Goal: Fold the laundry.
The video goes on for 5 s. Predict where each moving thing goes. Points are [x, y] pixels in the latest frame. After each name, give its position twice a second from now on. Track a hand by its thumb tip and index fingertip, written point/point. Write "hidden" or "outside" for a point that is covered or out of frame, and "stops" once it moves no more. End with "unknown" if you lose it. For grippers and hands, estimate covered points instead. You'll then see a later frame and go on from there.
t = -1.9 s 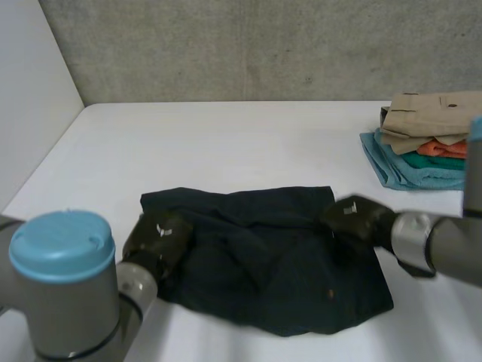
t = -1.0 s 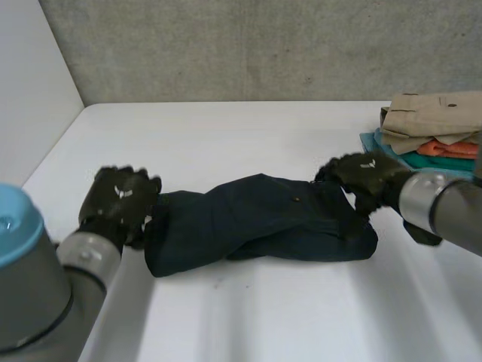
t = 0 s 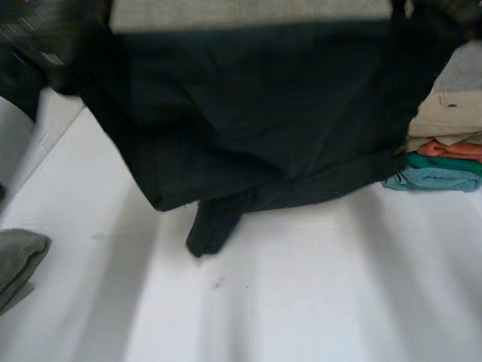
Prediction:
dark navy shorts: [260, 117] [245, 163] [233, 201] [233, 205] [232, 209] [232, 213] [230, 225] [239, 248] [245, 156] [244, 128] [242, 196]
left robot hand: [102, 53]/[105, 15] [102, 69]/[109, 28] [106, 97]/[117, 53] [128, 173]/[142, 127] [151, 250]/[167, 201] [167, 306]/[188, 254] [147, 311]/[168, 269] [144, 295]/[161, 259] [131, 120]/[135, 100] [127, 79]/[125, 55] [139, 192]/[139, 146]
right robot hand: [418, 34]/[398, 11] [382, 72]/[362, 47] [352, 112]/[331, 85] [343, 162]/[323, 133] [335, 212]/[315, 182] [328, 253]/[307, 221] [342, 266]/[322, 237] [356, 274]/[337, 245] [373, 119]/[363, 98] [374, 83]/[368, 66] [364, 196]/[352, 175]

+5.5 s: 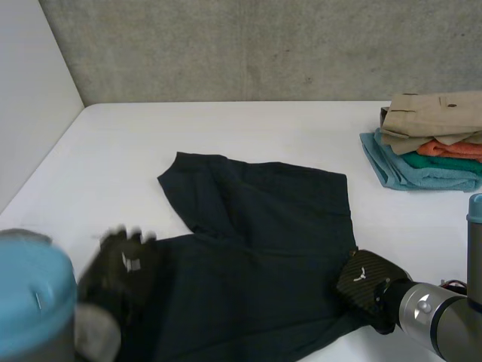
dark navy shorts: [240, 264] [240, 264] [238, 262] [237, 261] [236, 261] [236, 259] [237, 256] [245, 241] [265, 231] [277, 226] [275, 226]
left robot hand: [151, 305]/[153, 238] [185, 172]/[201, 148] [178, 182]/[192, 157] [165, 198]/[176, 172] [141, 233]/[153, 200] [112, 311]/[137, 236] [142, 345]/[150, 305] [128, 303]/[143, 251] [167, 216]/[177, 176] [199, 170]/[208, 137] [187, 200]/[195, 137]
right robot hand: [354, 309]/[337, 285] [350, 305]/[331, 279] [349, 306]/[330, 281] [349, 308]/[330, 283] [349, 307]/[329, 280] [348, 298]/[324, 255] [349, 295]/[325, 252] [361, 282]/[341, 240] [369, 238]/[353, 204] [370, 199]/[354, 161] [363, 245]/[345, 207]

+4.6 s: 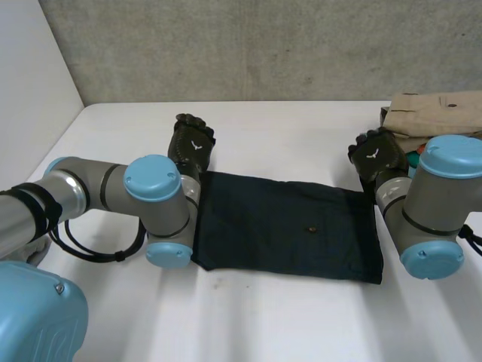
dark navy shorts: [277, 226] [277, 227] [290, 233] [301, 238] [282, 243] [282, 244] [281, 251] [279, 248] [279, 248] [279, 237] [344, 126]
left robot hand: [203, 173]/[213, 140] [186, 207]/[194, 143] [179, 245]/[189, 173] [170, 241]/[182, 164] [207, 195]/[221, 113] [265, 252]/[290, 184] [240, 273]/[251, 204] [206, 248]/[223, 166] [196, 267]/[210, 187] [189, 273]/[202, 194] [183, 270]/[193, 191]
right robot hand: [369, 192]/[351, 151] [368, 248]/[351, 210] [392, 260]/[380, 225] [282, 230]/[271, 192] [309, 225]/[278, 154] [322, 251]/[303, 186] [322, 266]/[305, 206] [342, 260]/[309, 184] [326, 287]/[296, 211] [314, 273]/[290, 218] [368, 136]/[351, 97]

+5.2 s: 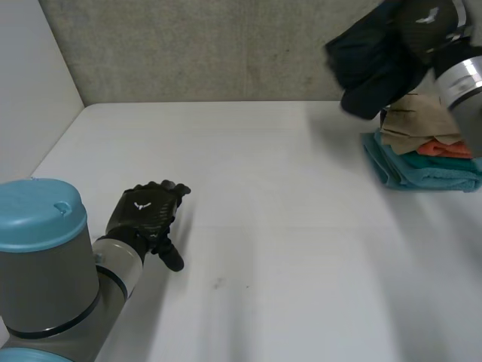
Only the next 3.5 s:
dark navy shorts: [388, 57] [443, 92] [444, 100] [445, 101] [442, 101] [440, 100] stops
left robot hand: [179, 268]/[188, 190] [178, 269]/[187, 192] [178, 270]/[187, 194] [178, 272]/[187, 196] [177, 273]/[187, 196] stops
right robot hand: [407, 57]/[392, 19] outside outside outside outside outside [435, 94]/[411, 53] [426, 113]/[403, 81]

